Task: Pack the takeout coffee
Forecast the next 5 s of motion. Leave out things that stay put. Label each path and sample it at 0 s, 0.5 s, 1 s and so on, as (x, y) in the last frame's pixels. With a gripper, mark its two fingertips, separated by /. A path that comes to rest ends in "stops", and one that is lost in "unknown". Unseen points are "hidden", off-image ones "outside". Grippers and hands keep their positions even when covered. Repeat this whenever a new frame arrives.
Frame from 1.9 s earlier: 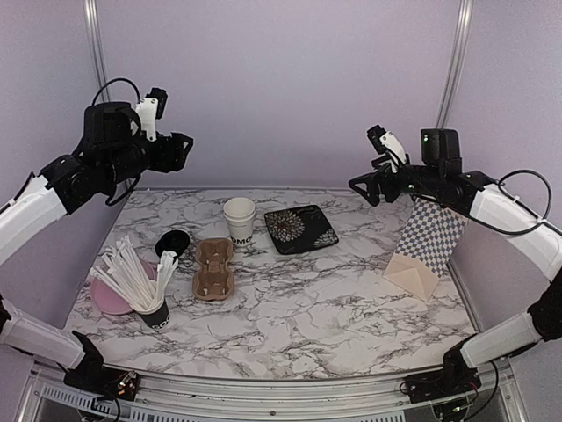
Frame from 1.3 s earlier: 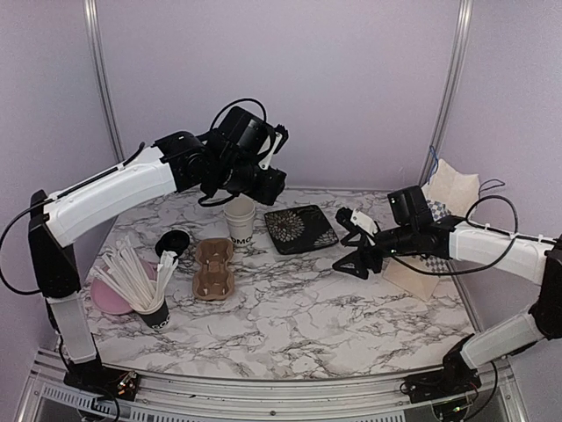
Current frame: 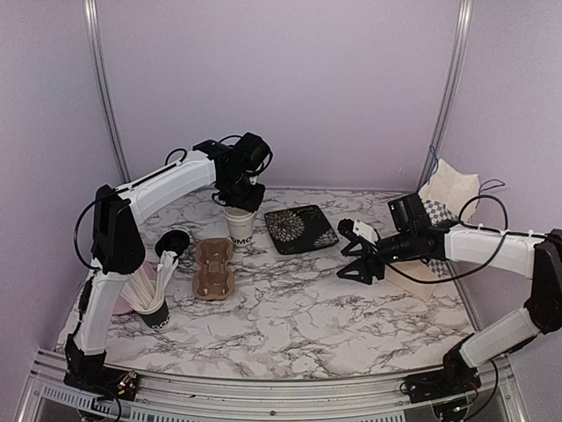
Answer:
inner white paper cup: (240, 220) (239, 220) (242, 221) (271, 225) (280, 241) (286, 251) (287, 255) (287, 248) (288, 249) (281, 256) (286, 252)
outer white paper cup: (240, 225) (239, 225) (243, 227) (272, 230) (282, 246) (287, 256) (288, 260) (288, 254) (289, 254) (282, 261) (287, 257)
robot's left gripper: (243, 205)/(253, 208) (246, 213)/(250, 214) (249, 213)/(250, 213) (279, 213)/(280, 213) (291, 235)/(291, 235) (298, 245)/(298, 246) (300, 247)/(300, 247) (299, 242)/(300, 242) (300, 243)/(300, 243) (297, 249)/(298, 250) (299, 245)/(300, 246)
robot's right gripper: (339, 274)/(343, 253) (340, 273)/(344, 253) (340, 273)/(344, 253) (322, 229)/(331, 212) (310, 236)/(314, 238) (309, 231)/(310, 236) (305, 241)/(308, 247) (310, 241)/(308, 251) (308, 238)/(305, 249) (304, 245)/(304, 255) (305, 260)/(311, 268)

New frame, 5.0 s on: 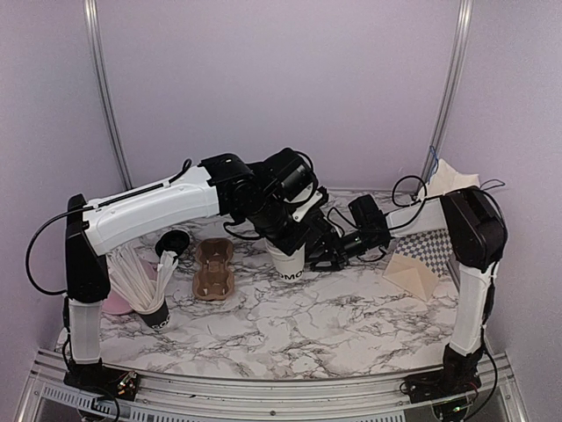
inner white paper cup: (286, 251) (284, 246) (283, 247) (282, 252) (281, 255) (282, 254) (283, 249) (286, 235) (289, 235) (286, 234) (276, 219)
outer white paper cup: (287, 257) (285, 252) (283, 252) (283, 257) (282, 261) (283, 259) (285, 254) (289, 241) stops
robot's left gripper: (299, 245)/(300, 245) (298, 241)/(298, 241) (295, 241)/(296, 241) (295, 246)/(295, 247) (296, 249)/(297, 250) (296, 247)/(297, 248) (294, 239)/(294, 239) (293, 222)/(294, 222) (297, 217)/(298, 217) (297, 218)/(298, 218) (278, 211)/(278, 211)
robot's right gripper: (305, 260)/(311, 268) (307, 261)/(314, 267) (312, 257)/(318, 259) (312, 240)/(310, 245) (302, 247)/(303, 256) (306, 250)/(309, 253) (317, 263)/(313, 247) (311, 272)/(304, 249) (312, 272)/(304, 251) (311, 274)/(303, 262) (305, 268)/(297, 255)

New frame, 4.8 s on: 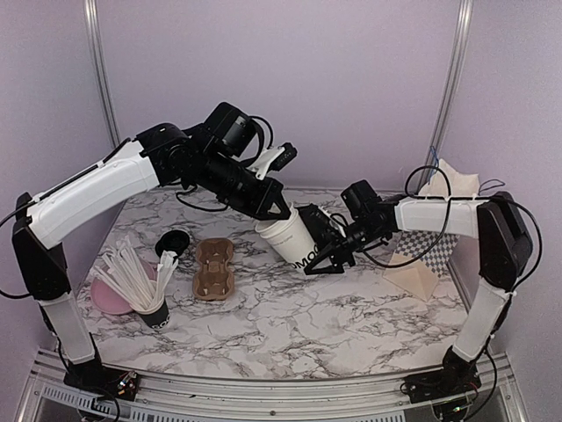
inner white paper cup: (284, 233) (260, 190) (245, 201) (258, 253) (282, 293) (293, 307) stops
outer white paper cup: (288, 239) (292, 254) (304, 238) (321, 194) (330, 177) (330, 182) (320, 200) (313, 212) (295, 201) (248, 173) (215, 200)
robot's left gripper: (286, 213)/(286, 214) (259, 188)/(259, 188) (237, 168)/(237, 168) (262, 253)/(262, 253) (294, 301)/(294, 301) (298, 302)/(304, 320) (288, 183)/(311, 217) (293, 193)/(309, 211) (303, 209)/(304, 209) (249, 165)/(250, 166) (223, 198)/(224, 198)
robot's right gripper: (307, 272)/(299, 259) (308, 275)/(300, 263) (321, 273)/(312, 263) (330, 219)/(322, 207) (340, 209)/(335, 199) (340, 209)/(336, 199) (326, 235)/(321, 220) (324, 244)/(317, 227) (325, 249)/(317, 226) (329, 274)/(321, 246) (329, 278)/(322, 250)

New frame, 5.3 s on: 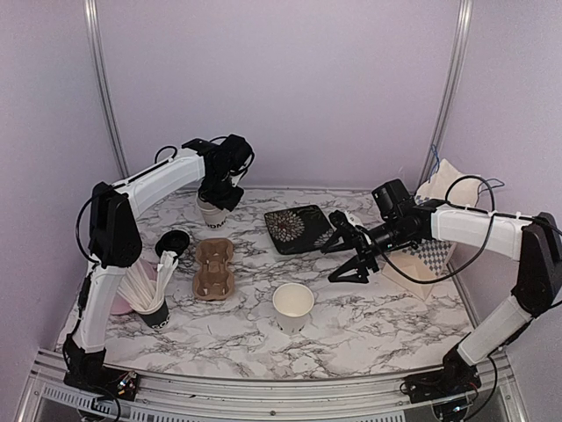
black plastic cup lid: (174, 241) (174, 241) (174, 241) (174, 241) (174, 241) (174, 241) (174, 241) (173, 240) (178, 229) (226, 161) (276, 161)
robot's left gripper: (222, 206)/(223, 206) (219, 204)/(228, 209) (204, 162)/(223, 171) (176, 174)/(189, 179) (191, 231)/(204, 240) (183, 237)/(194, 244) (182, 242)/(192, 248) (182, 247)/(187, 250) (181, 245)/(184, 247) (236, 166)/(240, 167) (281, 158)/(283, 157)
robot's right gripper: (329, 279)/(322, 251) (330, 279)/(322, 252) (331, 272)/(324, 243) (332, 276)/(326, 247) (331, 281)/(325, 253) (332, 283)/(326, 255) (332, 285)/(326, 256) (331, 288)/(325, 260) (331, 289)/(324, 262) (326, 256)/(321, 224) (316, 179)/(311, 148)

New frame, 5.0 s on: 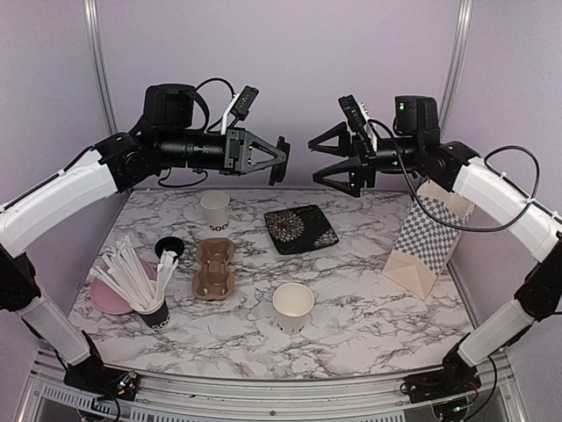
black plastic cup lid: (279, 161) (282, 151) (282, 144) (281, 143) (291, 176) (304, 216) (307, 253) (303, 276) (299, 287) (296, 294) (294, 299)
robot's left gripper: (282, 158)/(284, 157) (281, 134)/(281, 133) (281, 137)/(282, 136) (281, 136)/(281, 135) (281, 137)/(282, 135) (245, 166)/(260, 165) (218, 183)/(238, 186) (218, 184)/(237, 188) (218, 184)/(237, 188) (218, 187)/(237, 191) (218, 190)/(237, 194)
robot's right gripper: (314, 178)/(309, 147) (291, 181)/(288, 150) (289, 163)/(291, 134) (284, 164)/(286, 136) (281, 161)/(283, 140) (301, 217)/(301, 191) (323, 278)/(313, 251) (312, 293)/(301, 267) (311, 299)/(301, 274) (309, 304)/(299, 279) (307, 310)/(296, 284)

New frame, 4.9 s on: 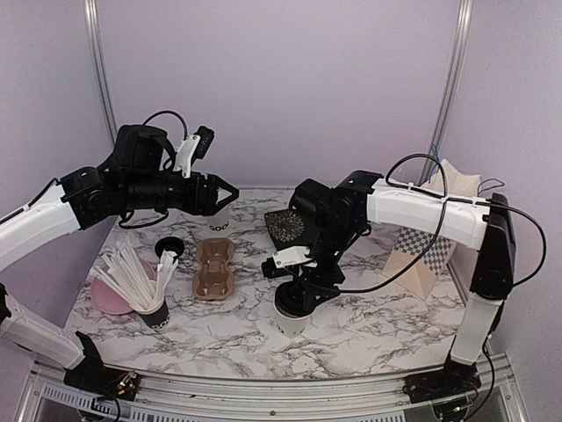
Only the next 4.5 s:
robot's left gripper: (218, 189)/(237, 194) (222, 199)/(242, 203) (256, 275)/(274, 282) (263, 294)/(282, 301) (274, 298)/(289, 303) (277, 295)/(285, 298) (277, 295)/(285, 297) (272, 285)/(287, 289) (272, 276)/(290, 282) (286, 283)/(299, 287)
robot's right gripper: (307, 309)/(297, 283) (306, 304)/(294, 269) (331, 283)/(332, 260) (318, 299)/(318, 286) (311, 294)/(310, 287) (309, 297)/(308, 292) (309, 295)/(309, 292) (312, 288)/(313, 278) (320, 303)/(320, 287) (315, 311)/(316, 293)

